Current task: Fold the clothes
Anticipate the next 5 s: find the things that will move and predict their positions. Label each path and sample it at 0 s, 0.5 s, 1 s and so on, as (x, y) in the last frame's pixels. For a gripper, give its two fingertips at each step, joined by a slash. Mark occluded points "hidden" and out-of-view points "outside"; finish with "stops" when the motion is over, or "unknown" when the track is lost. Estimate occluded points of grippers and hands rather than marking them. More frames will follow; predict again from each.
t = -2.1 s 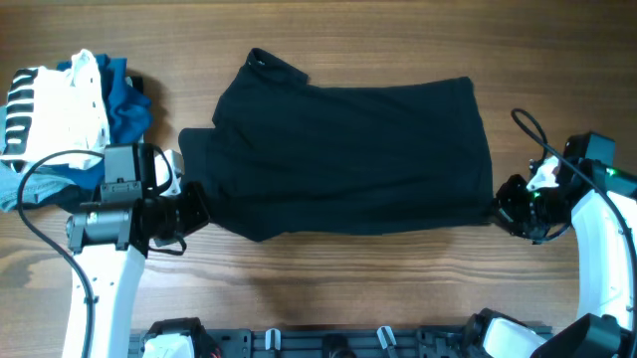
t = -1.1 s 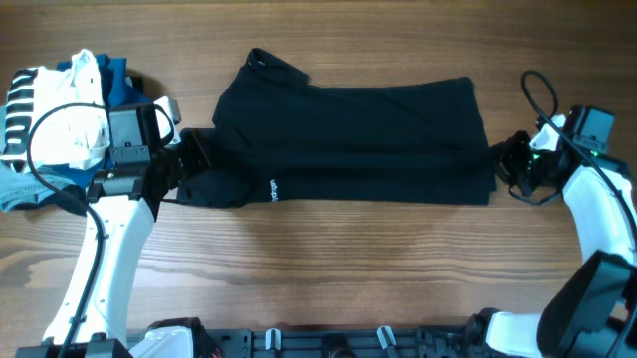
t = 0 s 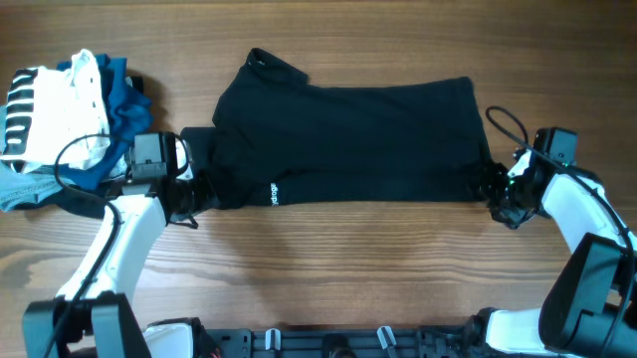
black polo shirt: (339, 142) (339, 151) stops
robot's left gripper: (200, 199)/(217, 191) (202, 214)/(202, 213) (182, 201)/(196, 195) (222, 68)/(245, 68) (255, 55)/(282, 62) (265, 65)/(265, 65) (244, 36)/(261, 38) (246, 34)/(270, 38) (251, 57)/(266, 59) (259, 66)/(259, 66) (252, 49)/(252, 49)
robot's right gripper: (465, 183)/(490, 207) (474, 200)/(475, 201) (483, 192)/(507, 219) (491, 126)/(512, 146) (487, 132)/(508, 153) (496, 117)/(518, 136) (488, 102)/(506, 116) (469, 103)/(487, 117) (467, 105)/(485, 119) (467, 105)/(485, 119) (471, 96)/(488, 108)

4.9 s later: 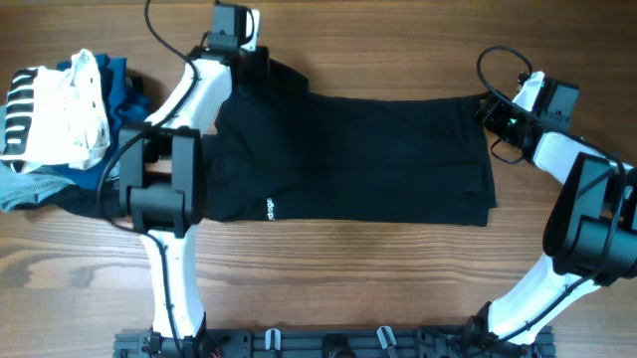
black polo shirt: (338, 156) (338, 156) (338, 158) (338, 158) (338, 160) (335, 168) (332, 176) stops
robot's left gripper: (255, 58)/(255, 58) (248, 66)/(249, 66) (247, 82)/(247, 82) (247, 81)/(247, 81) (246, 86)/(246, 86) (233, 120)/(233, 120) (225, 152)/(225, 152) (226, 162)/(226, 162) (227, 159)/(227, 159) (226, 163)/(226, 163) (224, 171)/(224, 171)
robot's right gripper: (472, 98)/(488, 110) (457, 96)/(476, 106) (472, 95)/(491, 107) (464, 95)/(467, 96) (473, 105)/(474, 105) (491, 123)/(492, 123) (496, 148)/(497, 148) (454, 128)/(469, 135) (453, 156)/(467, 163) (473, 144)/(474, 145) (487, 156)/(491, 158)

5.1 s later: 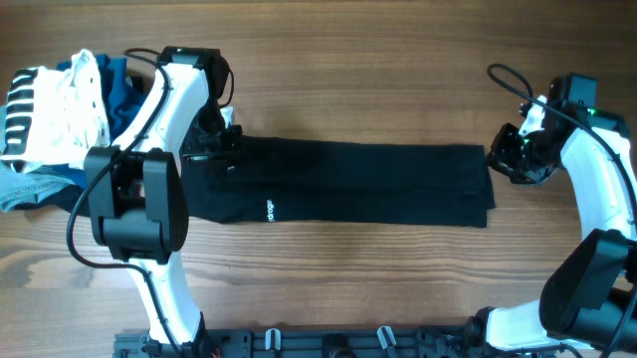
black polo shirt: (330, 181) (328, 181) (326, 181) (348, 176) (358, 174) (342, 176) (341, 176) (336, 177) (332, 177) (338, 179) (345, 182)
robot's left gripper: (223, 174)/(224, 174) (224, 165)/(227, 165) (214, 131)/(219, 131) (187, 121)/(207, 119) (187, 121)/(206, 119) (185, 123)/(210, 120) (203, 160)/(228, 155) (206, 158)/(238, 152) (232, 180)/(266, 174) (273, 178)/(282, 178) (251, 178)/(272, 171)
robot's right gripper: (487, 161)/(493, 164) (479, 155)/(515, 181) (458, 184)/(462, 187) (519, 154)/(520, 154) (422, 144)/(423, 144) (371, 146)/(392, 153) (390, 173)/(390, 173) (373, 162)/(378, 161) (408, 183)/(412, 185) stops

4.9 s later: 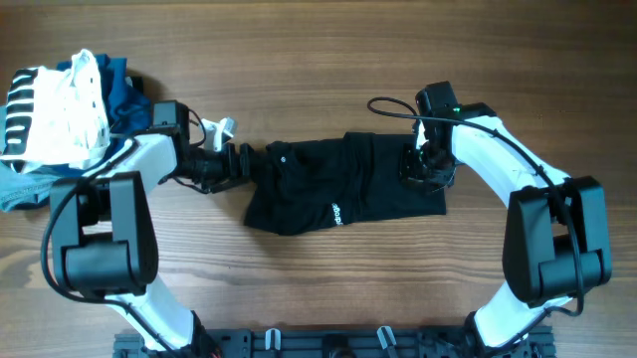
black polo shirt: (344, 182) (346, 183) (354, 188) (318, 162) (347, 162) (356, 165) stops
robot's left gripper: (248, 179)/(270, 170) (278, 179)/(293, 185) (293, 192)/(293, 192) (265, 141)/(265, 141) (329, 134)/(329, 134) (353, 139)/(373, 135) (311, 151)/(331, 149) (305, 150)/(327, 149) (299, 149)/(324, 149) stops
robot's right gripper: (405, 181)/(410, 182) (405, 180)/(410, 181) (405, 180)/(410, 181) (394, 180)/(399, 181) (397, 176)/(403, 177) (395, 179)/(410, 183) (398, 165)/(419, 169) (384, 177)/(384, 177) (413, 159)/(430, 165) (381, 167)/(382, 167) (420, 131)/(421, 131)

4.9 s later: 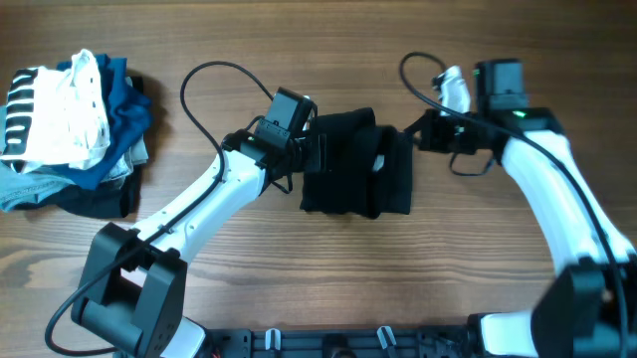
black polo shirt: (356, 164) (356, 165) (356, 165) (356, 165) (355, 165) (355, 165) (355, 164) (355, 165) (355, 165) (357, 162) (371, 160)
robot's right gripper: (407, 134)/(407, 134) (390, 149)/(408, 149) (360, 158)/(374, 154) (355, 164)/(356, 164) (385, 134)/(385, 134) (388, 155)/(407, 154) (369, 132)/(369, 132) (408, 140)/(424, 145) (357, 150)/(376, 146) (380, 136)/(381, 136) (415, 137)/(438, 145)

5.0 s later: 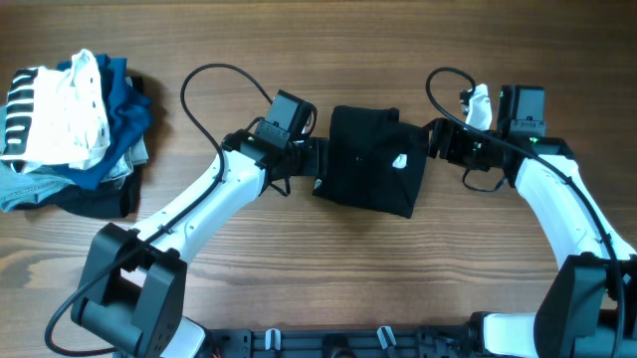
black polo shirt: (371, 160) (371, 160) (369, 160) (367, 159) (364, 158) (265, 140) (167, 122) (68, 103) stops
robot's left gripper: (290, 155)/(324, 156) (327, 150)/(336, 151) (290, 138)/(322, 132) (333, 158)/(359, 158) (344, 143)/(346, 143) (126, 54)/(128, 53) (2, 133)/(27, 98) outside (34, 128)/(52, 108) (37, 136)/(85, 106) (130, 122)/(188, 122)
robot's right gripper: (415, 137)/(438, 145) (390, 149)/(392, 149) (395, 161)/(396, 161) (395, 161)/(396, 161) (399, 165)/(400, 165) (407, 146)/(409, 147) (407, 152)/(409, 153) (407, 152)/(409, 153) (406, 152)/(409, 153) (452, 140)/(465, 140) (476, 173)/(536, 170)

